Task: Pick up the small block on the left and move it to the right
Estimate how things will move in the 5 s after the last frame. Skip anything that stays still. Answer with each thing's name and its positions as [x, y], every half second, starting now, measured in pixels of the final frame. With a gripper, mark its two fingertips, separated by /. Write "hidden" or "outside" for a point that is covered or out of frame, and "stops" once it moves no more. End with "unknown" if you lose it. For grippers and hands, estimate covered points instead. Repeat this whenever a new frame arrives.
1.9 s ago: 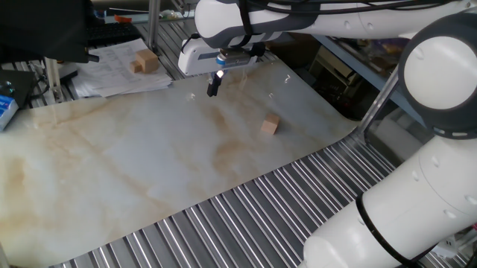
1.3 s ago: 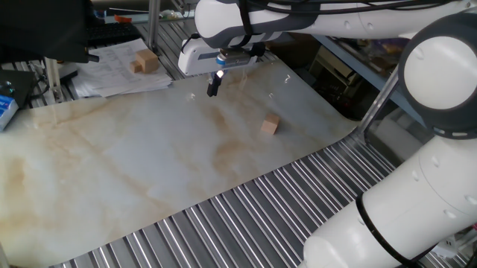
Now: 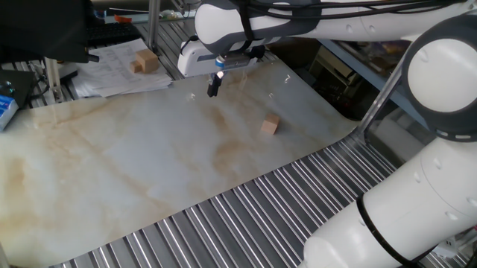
gripper: [212, 94]/[212, 94] [213, 95]/[213, 95] [213, 96]/[213, 96] [214, 96]/[214, 96] [215, 95]/[215, 95] [220, 92]/[220, 92] [224, 91]/[224, 91] [232, 88]/[232, 88] [237, 87]/[237, 87] stops

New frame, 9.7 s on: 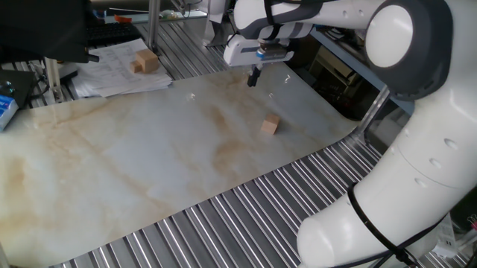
gripper: [251, 85]/[251, 85] [259, 83]/[259, 83] [265, 81]/[265, 81] [270, 81]/[270, 81] [273, 79]/[273, 79] stops

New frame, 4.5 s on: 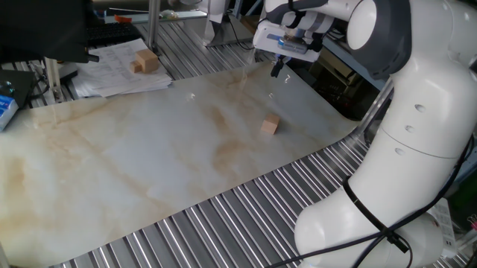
gripper: [274, 76]/[274, 76] [273, 76]/[273, 76] [278, 82]/[278, 82] [280, 84]/[280, 84] [283, 85]/[283, 85] [285, 90]/[285, 90] [284, 94]/[284, 94] [282, 99]/[282, 99] [280, 102]/[280, 102] [278, 109]/[278, 109] [278, 111]/[278, 111]

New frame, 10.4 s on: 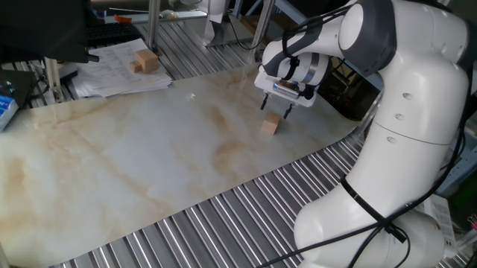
gripper: [273, 113]/[273, 113] [279, 116]/[266, 111] [279, 119]/[258, 111] [278, 119]/[256, 110] [281, 119]/[259, 110] [281, 121]/[260, 112] [281, 123]/[260, 114] stops

